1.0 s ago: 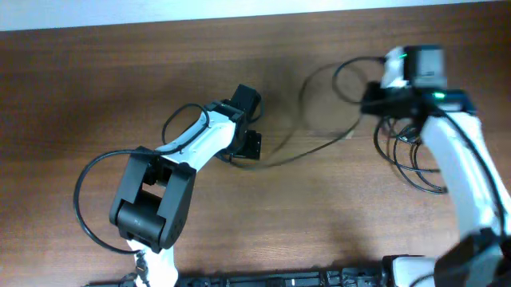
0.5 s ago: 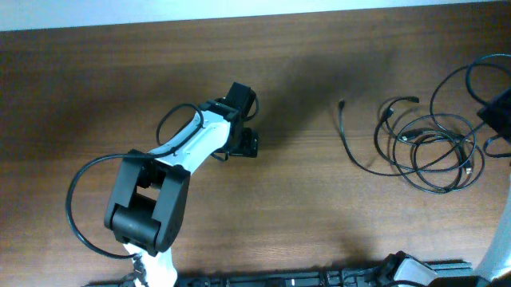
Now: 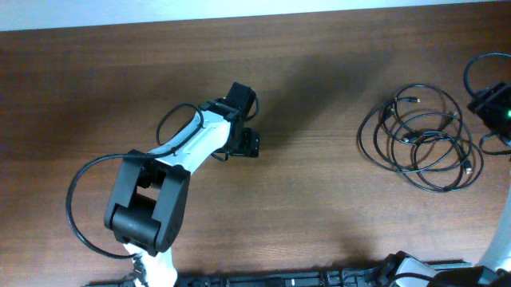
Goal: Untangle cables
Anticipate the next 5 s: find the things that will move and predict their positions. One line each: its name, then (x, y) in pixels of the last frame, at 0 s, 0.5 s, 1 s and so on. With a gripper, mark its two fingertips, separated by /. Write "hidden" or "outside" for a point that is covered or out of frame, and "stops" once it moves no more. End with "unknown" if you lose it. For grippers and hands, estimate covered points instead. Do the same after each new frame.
robot's left gripper: (217, 148)/(251, 150) (186, 151)/(220, 145) (197, 150)/(231, 148) (203, 150)/(237, 149) (204, 149)/(238, 149) (192, 157)/(227, 155) (190, 199)/(226, 195) (189, 199)/(228, 196) (149, 186)/(192, 179) (146, 182)/(189, 174) (146, 182)/(189, 174)
robot's right gripper: (477, 96)/(498, 117) (320, 140)/(340, 140) (314, 159)/(334, 158) (315, 157)/(350, 157) (316, 157)/(351, 156) (316, 157)/(351, 156) (322, 189)/(357, 189) (332, 185)/(371, 187) (371, 182)/(416, 184) (371, 183)/(416, 185) (383, 164)/(426, 168)

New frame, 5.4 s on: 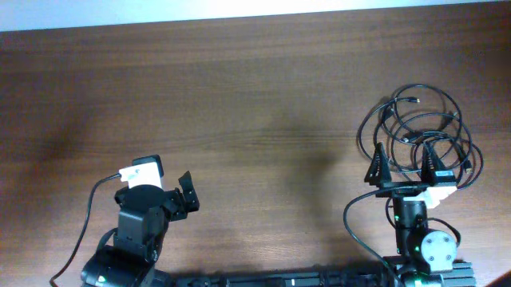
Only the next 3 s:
robot's left gripper: (146, 182)/(189, 175) (146, 182)/(189, 174) (146, 182)/(189, 174) (139, 168)/(179, 164) (160, 165)/(202, 177) stops
robot's right gripper: (381, 144)/(425, 143) (366, 155)/(407, 154) stops

